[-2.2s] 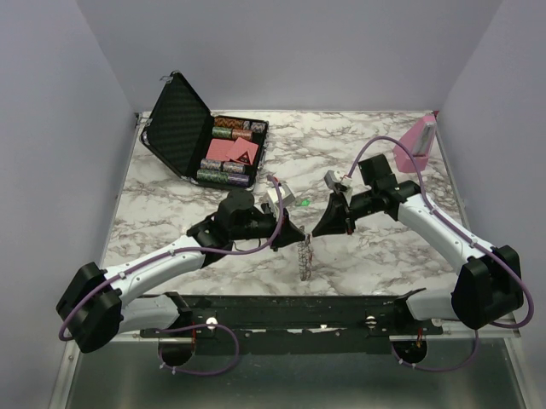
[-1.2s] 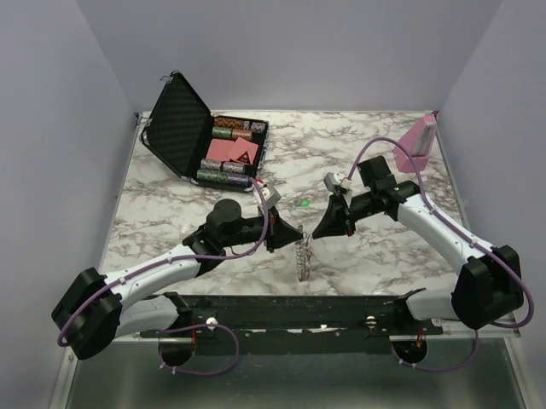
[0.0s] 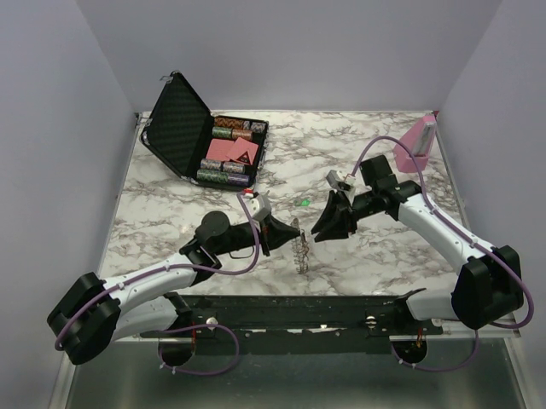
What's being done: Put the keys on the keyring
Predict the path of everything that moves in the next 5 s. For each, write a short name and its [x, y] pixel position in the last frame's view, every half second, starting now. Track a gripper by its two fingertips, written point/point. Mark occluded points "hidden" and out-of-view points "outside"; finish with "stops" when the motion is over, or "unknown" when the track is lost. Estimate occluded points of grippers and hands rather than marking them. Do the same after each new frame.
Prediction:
large metal keyring with wire loops: [299, 246] [301, 248] [302, 248] [303, 247] [304, 245] [305, 246] [307, 248] [310, 247] [312, 247] [311, 247] [307, 248]
key with red tag: [305, 246] [309, 248] [312, 249] [314, 248] [316, 247] [315, 247] [315, 248] [317, 249] [318, 249] [318, 249] [313, 249]
robot's left gripper: [301, 232]/[301, 232] [308, 237]/[308, 237] [308, 232]/[308, 232] [308, 229]/[308, 229] [309, 228]/[309, 228] [309, 229]/[309, 229] [300, 222]/[307, 233] [307, 216]/[313, 233] [310, 223]/[315, 234] [311, 228]/[314, 235] [313, 231]/[313, 231]

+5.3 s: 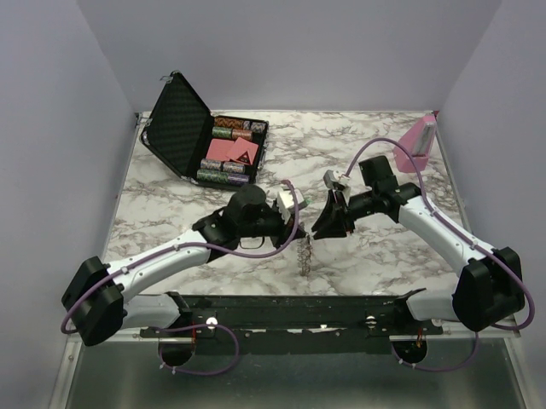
large metal keyring with wire loops: [304, 249] [305, 243] [305, 241] [305, 238] [304, 237] [305, 236] [306, 237] [306, 243] [311, 248] stops
key with red tag: [309, 250] [311, 243] [311, 240] [311, 238] [313, 237] [314, 237] [313, 239] [314, 242] [317, 247] stops
robot's left gripper: [307, 234]/[307, 234] [305, 225]/[305, 225] [307, 222]/[307, 222] [306, 220]/[306, 220] [304, 219]/[304, 219] [306, 215]/[306, 215] [309, 215]/[309, 215] [307, 224]/[307, 224] [312, 232]/[312, 232] [313, 229]/[313, 229] [312, 224]/[312, 224]
robot's right gripper: [314, 237]/[312, 230] [313, 236]/[311, 226] [313, 228]/[311, 218] [312, 222]/[312, 220] [312, 221]/[312, 221] [312, 224]/[312, 224] [314, 230]/[313, 227] stops

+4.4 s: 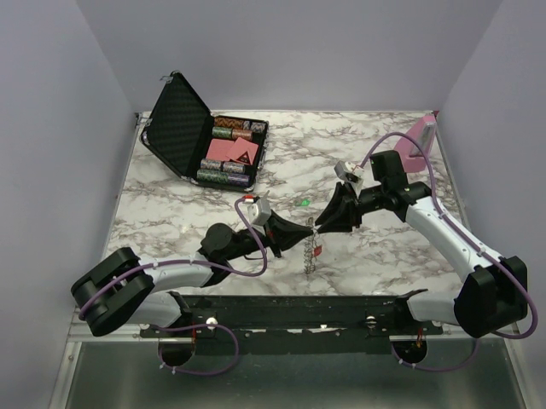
robot's left gripper: [313, 229]/[313, 229] [312, 225]/[312, 225] [314, 224]/[314, 224] [314, 223]/[314, 223] [314, 222]/[314, 222] [290, 200]/[299, 220] [310, 214]/[313, 236] [318, 228]/[320, 241] [318, 228]/[319, 233] [318, 229]/[318, 229] [309, 234]/[309, 234]

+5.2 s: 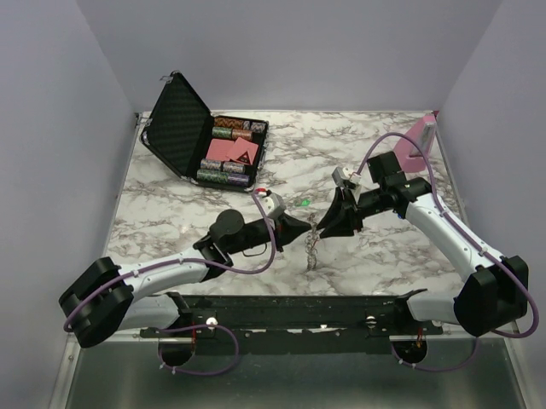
robot's right gripper: [319, 235]/[317, 227] [319, 231]/[317, 222] [323, 229]/[320, 220] [321, 224]/[320, 221] [320, 221]/[320, 221] [319, 222]/[319, 222] [317, 224]/[317, 224] [323, 226]/[321, 221] [321, 228]/[319, 222] [318, 230]/[316, 224] [316, 230]/[315, 227]

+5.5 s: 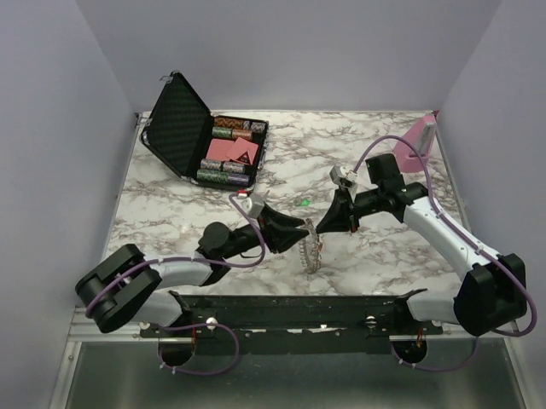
robot's left gripper: [305, 220]/[309, 230] [301, 205]/[307, 225] [315, 223]/[317, 237] [319, 231]/[320, 237] [321, 232]/[321, 232] [311, 238]/[311, 238] [312, 224]/[312, 224] [313, 222]/[313, 222] [310, 218]/[314, 225] [303, 200]/[313, 217] [310, 217]/[319, 228]

